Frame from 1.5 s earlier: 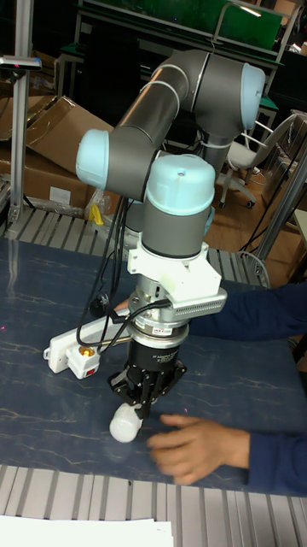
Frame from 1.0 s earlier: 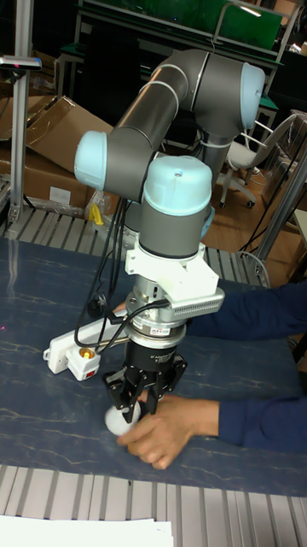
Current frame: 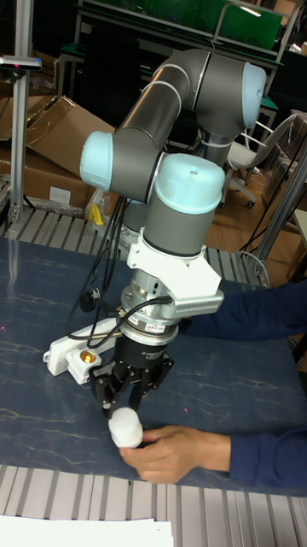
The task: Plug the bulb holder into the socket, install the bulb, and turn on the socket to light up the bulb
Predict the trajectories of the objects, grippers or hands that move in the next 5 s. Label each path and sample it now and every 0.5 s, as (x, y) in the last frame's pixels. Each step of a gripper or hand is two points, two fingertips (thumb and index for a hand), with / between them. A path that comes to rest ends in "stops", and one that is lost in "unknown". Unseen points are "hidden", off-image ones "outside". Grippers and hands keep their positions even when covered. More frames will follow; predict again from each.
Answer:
white light bulb: (126, 429) (131, 425) (136, 421) (137, 416) (135, 411) (133, 404) (127, 391) (121, 380) (114, 364) (106, 349) (100, 340)
black two-finger gripper: (107, 417)/(133, 411) (113, 417)/(140, 409) (118, 416)/(147, 407) (120, 414)/(150, 406) (121, 412)/(150, 404) (119, 408)/(149, 400) (113, 394)/(143, 386) (107, 383)/(138, 374) (100, 368)/(128, 358) (94, 352)/(118, 341) (88, 343)/(110, 332)
hand on the right: (140, 436)/(120, 450) (142, 436)/(122, 446) (144, 435)/(124, 442) (144, 432)/(123, 438) (142, 427)/(120, 433) (152, 412)/(130, 418) (208, 356)/(190, 361) (241, 322)/(226, 327) stops

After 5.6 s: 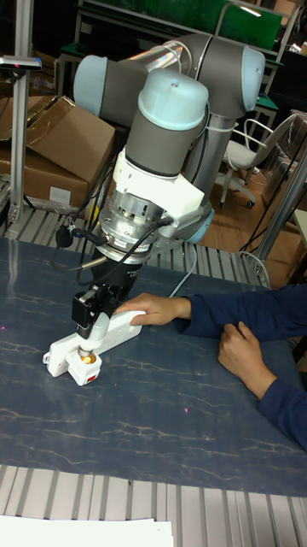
white light bulb: (94, 334) (95, 336) (97, 339) (97, 340) (97, 341) (97, 341) (96, 341) stops
black two-finger gripper: (82, 337)/(104, 326) (84, 340)/(105, 329) (86, 343)/(106, 331) (87, 346)/(107, 333) (87, 346)/(106, 333) (88, 346)/(105, 332) (88, 347)/(104, 333) stops

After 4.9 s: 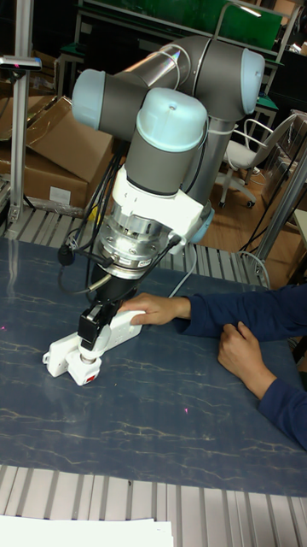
white light bulb: (95, 343) (98, 343) (101, 344) (105, 345) (106, 347) (106, 348) (107, 347) (109, 347) (111, 347) (114, 348) (118, 349)
white power strip: (94, 343) (95, 344) (96, 345) (98, 346) (98, 347) (99, 347) (99, 347) (99, 347) (99, 347) (101, 348) (103, 349)
white bulb holder with red switch: (83, 367) (86, 368) (90, 370) (94, 371) (95, 373) (96, 374) (97, 373) (97, 372) (99, 373) (102, 374) (106, 375)
black two-finger gripper: (86, 348)/(103, 335) (88, 349)/(106, 336) (91, 350)/(111, 337) (93, 351)/(116, 338) (94, 352)/(118, 340) (94, 353)/(119, 342) (94, 352)/(121, 341) (95, 351)/(123, 341) (96, 350)/(126, 342) (99, 350)/(130, 345) (103, 351)/(134, 348)
hand on the left: (130, 323)/(115, 312) (131, 323)/(116, 312) (131, 323)/(117, 312) (132, 323)/(117, 312) (132, 323)/(118, 312) (133, 323)/(119, 312) (133, 323)/(119, 312) (134, 323)/(119, 312) (134, 323)/(120, 312) (136, 323)/(122, 312) (138, 323)/(124, 313)

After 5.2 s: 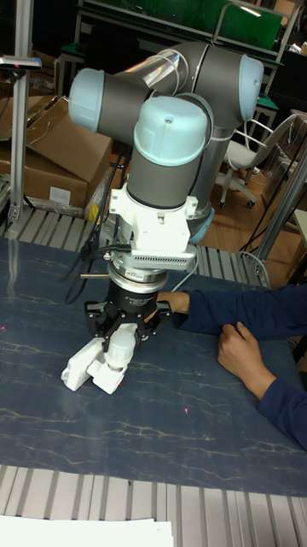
white light bulb: (120, 350) (117, 344) (115, 340) (112, 340) (108, 340) (104, 341) (102, 340) (102, 338) (102, 336) (106, 338) (114, 341)
white bulb holder with red switch: (108, 376) (104, 373) (102, 372) (102, 373) (101, 373) (101, 374) (100, 374) (97, 374) (94, 374) (94, 375) (96, 377)
black two-finger gripper: (105, 351)/(136, 348) (102, 345)/(132, 342) (100, 342)/(129, 337) (98, 343)/(126, 336) (94, 343)/(122, 335) (91, 343)/(118, 334) (90, 342)/(116, 333) (89, 340)/(116, 331) (89, 338)/(116, 330) (94, 340)/(120, 331) (101, 343)/(128, 333)
hand on the left: (138, 323)/(124, 313) (137, 323)/(123, 313) (136, 322)/(122, 313) (136, 322)/(122, 313) (136, 322)/(122, 314) (135, 323)/(122, 315) (135, 324)/(123, 315) (135, 327)/(125, 316) (135, 329)/(126, 317) stops
hand on the right: (238, 322)/(224, 327) (229, 324)/(216, 332) (213, 334)/(200, 343) (159, 373)/(142, 385) (152, 374)/(129, 386) (144, 374)/(115, 387) (139, 374)/(108, 388) (135, 373)/(104, 388) (132, 373)/(100, 388) (132, 373)/(99, 389) (133, 373)/(100, 390)

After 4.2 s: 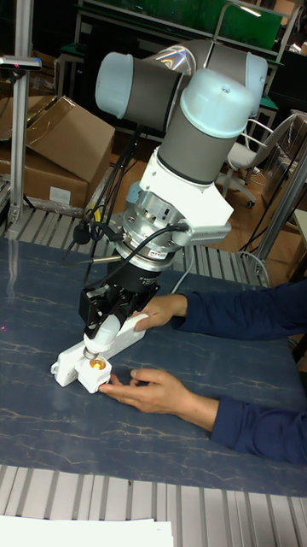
white light bulb: (102, 336) (109, 339) (117, 342) (122, 345) (117, 347) (113, 348) (110, 348) (109, 349) (108, 350) stops
white bulb holder with red switch: (94, 374) (95, 376) (96, 377) stops
black two-finger gripper: (89, 338)/(116, 329) (97, 341)/(123, 332) (104, 344)/(131, 334) (109, 348)/(136, 336) (105, 350)/(130, 339) (100, 352)/(126, 340) (98, 352)/(123, 340) (98, 354)/(120, 340) (98, 356)/(118, 341) stops
hand on the right: (131, 373)/(99, 388) (132, 373)/(100, 389) (134, 373)/(100, 391) (135, 374)/(101, 392) (137, 374)/(102, 392) (138, 374)/(102, 393) (138, 373)/(102, 392) stops

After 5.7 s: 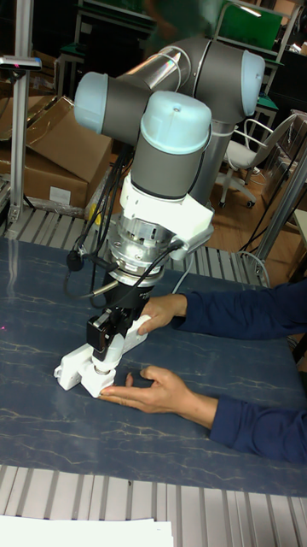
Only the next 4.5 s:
white light bulb: (107, 353) (108, 352) (108, 351) (108, 350) (111, 351) (114, 352) (117, 352) (118, 351) stops
black two-finger gripper: (98, 360)/(117, 345) (97, 358)/(120, 346) (96, 356)/(123, 346) (94, 354)/(126, 347) (97, 354)/(129, 349) (100, 355)/(132, 350) (103, 355)/(135, 350) (105, 353)/(136, 348) (107, 352)/(138, 345) (108, 351)/(139, 343)
hand on the left: (139, 333)/(125, 322) (138, 333)/(122, 323) (138, 333)/(120, 323) (138, 333)/(118, 323) (139, 332)/(121, 323) (141, 331)/(124, 322) stops

